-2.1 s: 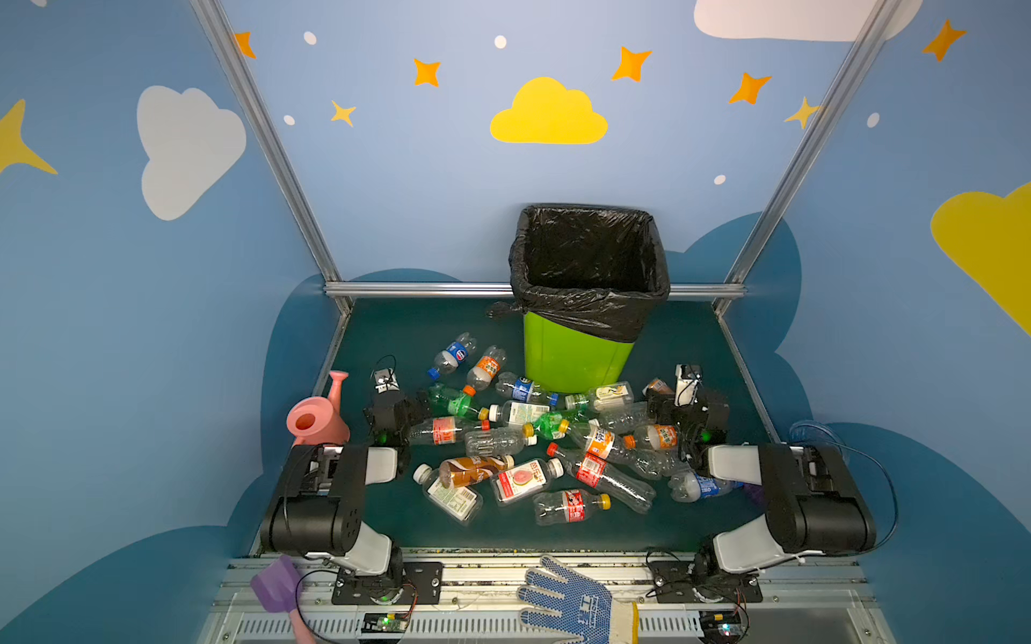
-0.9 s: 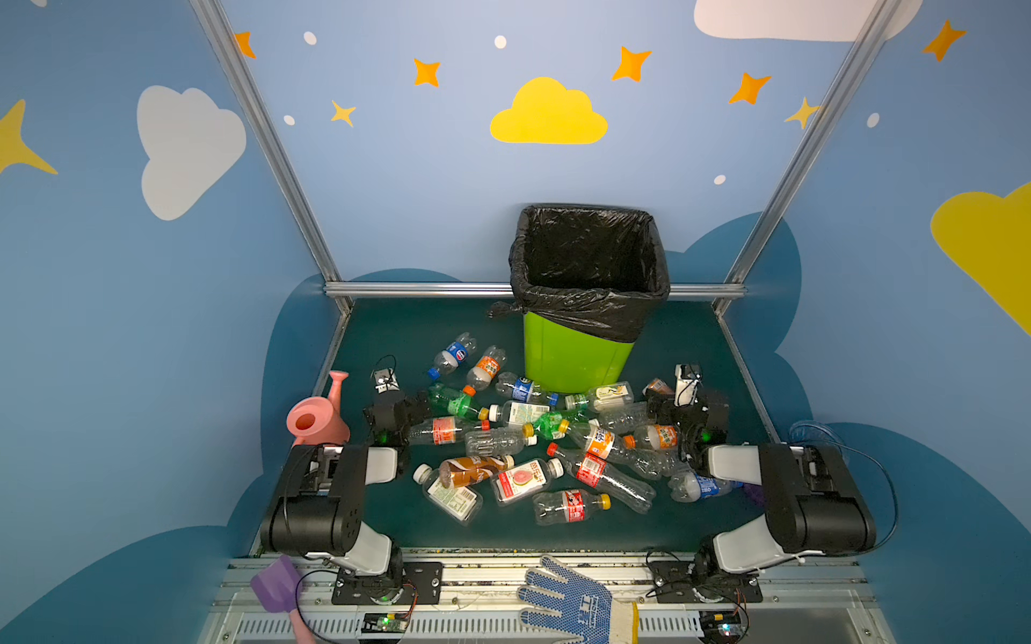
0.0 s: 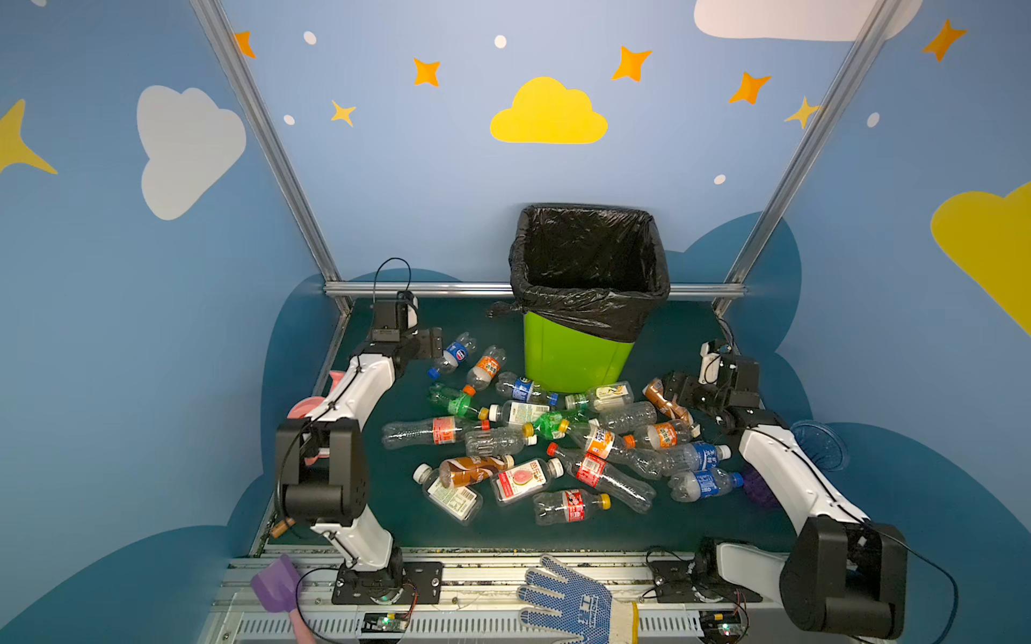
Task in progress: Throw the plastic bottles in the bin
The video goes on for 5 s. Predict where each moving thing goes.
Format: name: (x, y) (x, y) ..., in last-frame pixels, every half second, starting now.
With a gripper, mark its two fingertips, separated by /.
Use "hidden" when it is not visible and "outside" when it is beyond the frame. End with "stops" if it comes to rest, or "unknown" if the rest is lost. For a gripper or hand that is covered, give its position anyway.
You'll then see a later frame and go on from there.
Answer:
small Pepsi bottle with blue cap: (453, 354) (453, 354) (453, 356) (453, 357) (414, 292) (372, 222) (440, 148) hidden hidden hidden hidden
left gripper: (430, 335)/(440, 353) (449, 345)/(470, 354) (448, 348)/(469, 357) (446, 351)/(467, 359) (405, 286)/(430, 289) (361, 216)/(389, 214) (432, 155)/(473, 143) (480, 174)/(532, 177) (415, 230)/(469, 229) (402, 337)/(426, 328) (392, 372)/(416, 360)
right gripper: (672, 377)/(683, 399) (675, 380)/(686, 402) (677, 381)/(689, 402) (680, 382)/(691, 402) (682, 379)/(693, 401) (685, 377)/(696, 399) (690, 373)/(701, 396) (693, 382)/(702, 405) (690, 384)/(698, 406) (680, 377)/(679, 400) (662, 387)/(678, 401)

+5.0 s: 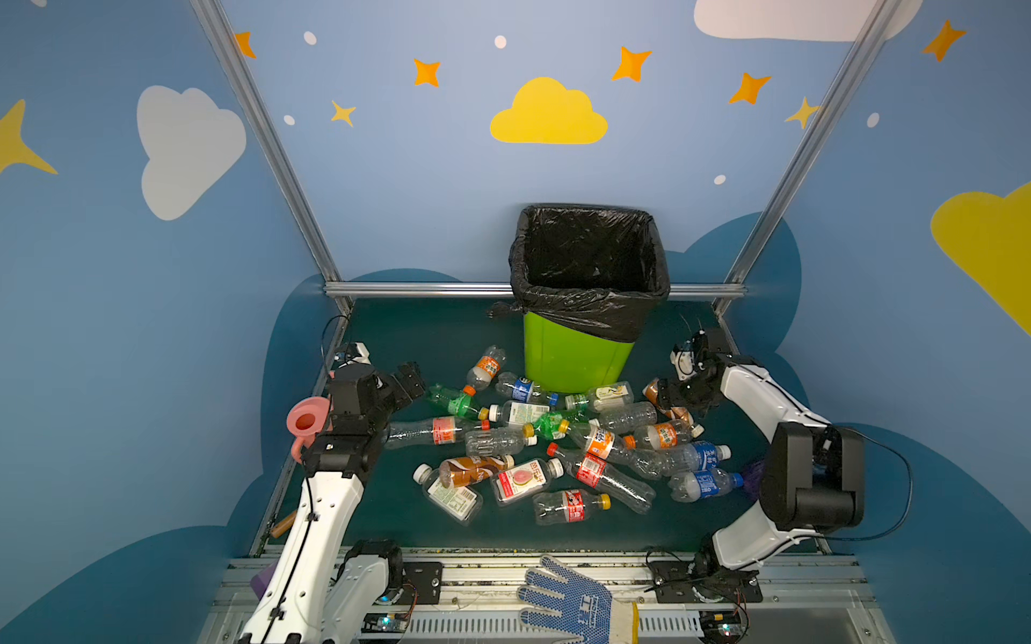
brown coffee bottle: (669, 406) (671, 406) (674, 402) (678, 386) (775, 252) (680, 183) hidden hidden hidden hidden hidden
left gripper: (391, 374)/(416, 362) (389, 376)/(411, 367) (387, 378)/(410, 368) (387, 380)/(409, 370) (389, 383)/(412, 374) (395, 382)/(418, 374) (413, 374)/(435, 368) (441, 366)/(461, 363) (472, 355)/(491, 364) stops
right gripper: (660, 388)/(678, 401) (658, 395)/(681, 394) (661, 395)/(684, 392) (665, 378)/(688, 375) (755, 246)/(786, 250) (660, 169)/(692, 180) (653, 228)/(675, 249) (718, 266)/(756, 279) (701, 354)/(724, 351) (705, 365)/(727, 362) (708, 366)/(730, 362)

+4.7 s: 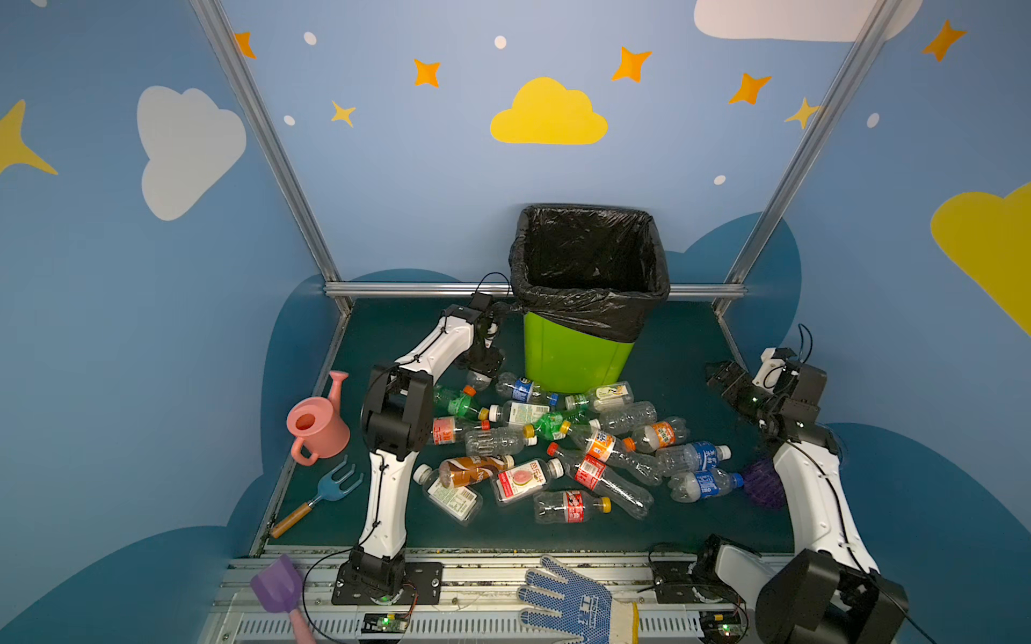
small orange-label bottle: (485, 369) (483, 369) (482, 365) (521, 313) (560, 261) (573, 259) hidden hidden hidden hidden hidden
left gripper: (477, 361)/(499, 369) (477, 361)/(496, 367) (475, 357)/(495, 364) (505, 296)/(525, 297) (534, 234)/(556, 231) (478, 154)/(530, 155) (452, 265)/(481, 262) (424, 356)/(445, 346) (410, 377)/(431, 366) (403, 385)/(424, 374) (403, 385)/(424, 374)
right gripper: (706, 365)/(728, 362) (709, 367)/(731, 362) (712, 369)/(735, 364) (714, 365)/(737, 361) (716, 362)/(739, 358) (719, 362)/(742, 357) (717, 374)/(740, 366) (708, 401)/(730, 393) (701, 427)/(721, 445) (696, 450)/(714, 495) (696, 459)/(714, 502)

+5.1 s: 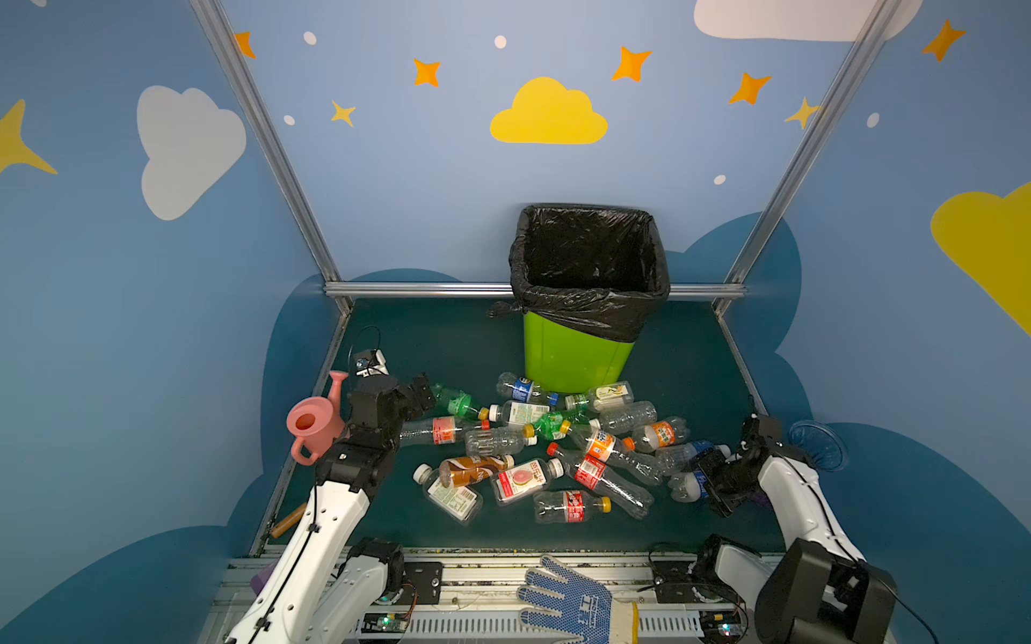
water bottle with blue cap: (704, 483) (707, 485) (712, 480) (732, 433) (735, 339) (790, 234) (813, 148) hidden hidden hidden hidden
left gripper: (403, 385)/(424, 374) (403, 385)/(424, 374) (403, 386)/(424, 375) (403, 388)/(424, 378) (403, 387)/(424, 378) (404, 381)/(423, 389) (404, 377)/(422, 396) (403, 378)/(419, 399) (404, 380)/(422, 401) (427, 375)/(443, 399) (440, 380)/(442, 407)
right gripper: (696, 460)/(714, 504) (698, 468)/(713, 504) (701, 467)/(714, 497) (714, 426)/(731, 451) (714, 340)/(735, 358) (753, 247)/(785, 260) (757, 168)/(800, 185) (606, 254)/(615, 274) (714, 213)/(762, 216) (696, 327)/(719, 316) (696, 346)/(719, 337)

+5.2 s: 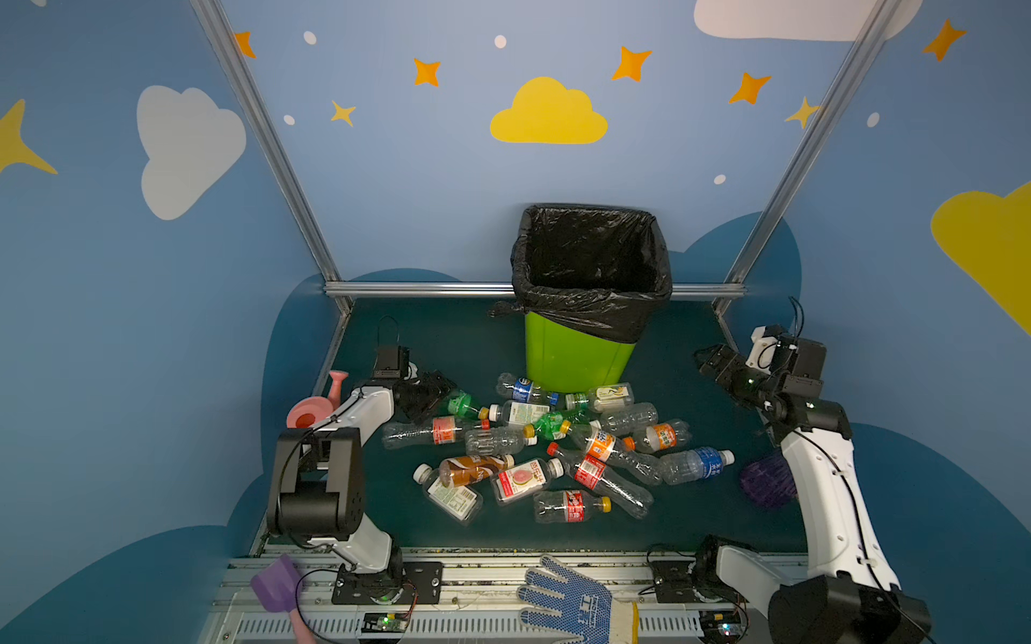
green bottle with yellow cap: (454, 402) (454, 402) (454, 401) (441, 339) (423, 262) (406, 185) hidden hidden hidden hidden hidden
left gripper: (445, 382)/(441, 411) (450, 383)/(441, 411) (451, 386)/(443, 409) (433, 330)/(434, 339) (409, 259)/(423, 252) (386, 188)/(411, 166) (414, 169)/(457, 153) (438, 219)/(482, 209) (424, 337)/(447, 326) (407, 365)/(429, 353) (405, 368)/(428, 356)
right gripper: (696, 354)/(719, 346) (701, 360)/(724, 352) (710, 368)/(733, 360) (716, 369)/(739, 362) (722, 368)/(745, 361) (727, 367)/(751, 361) (725, 373)/(749, 367) (716, 391)/(739, 384) (701, 429)/(721, 436) (690, 452)/(707, 491) (689, 453)/(703, 487)

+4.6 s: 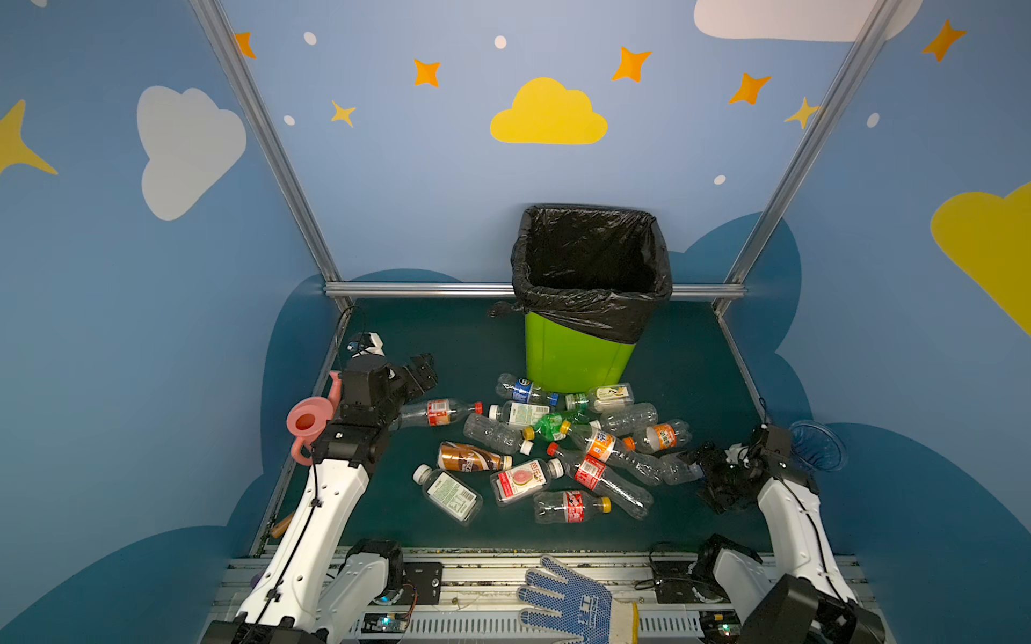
blue-label bottle with white cap: (694, 465) (697, 464) (699, 463) (715, 431) (812, 329) (767, 240) (609, 232) hidden hidden hidden hidden
left gripper: (406, 365)/(428, 354) (405, 368)/(428, 357) (404, 371)/(427, 360) (402, 376)/(424, 367) (400, 381)/(421, 376) (395, 388)/(415, 388) (389, 394)/(411, 395) (388, 400)/(408, 405) (398, 399)/(406, 422) (409, 394)/(406, 430) (414, 394)/(410, 428)
right gripper: (688, 452)/(706, 491) (689, 453)/(703, 486) (689, 453)/(701, 481) (703, 423)/(718, 447) (779, 328)/(808, 349) (736, 239)/(771, 256) (660, 213)/(696, 221) (698, 247)/(733, 248) (677, 326)/(699, 318) (676, 359)/(698, 350) (685, 363)/(708, 355)

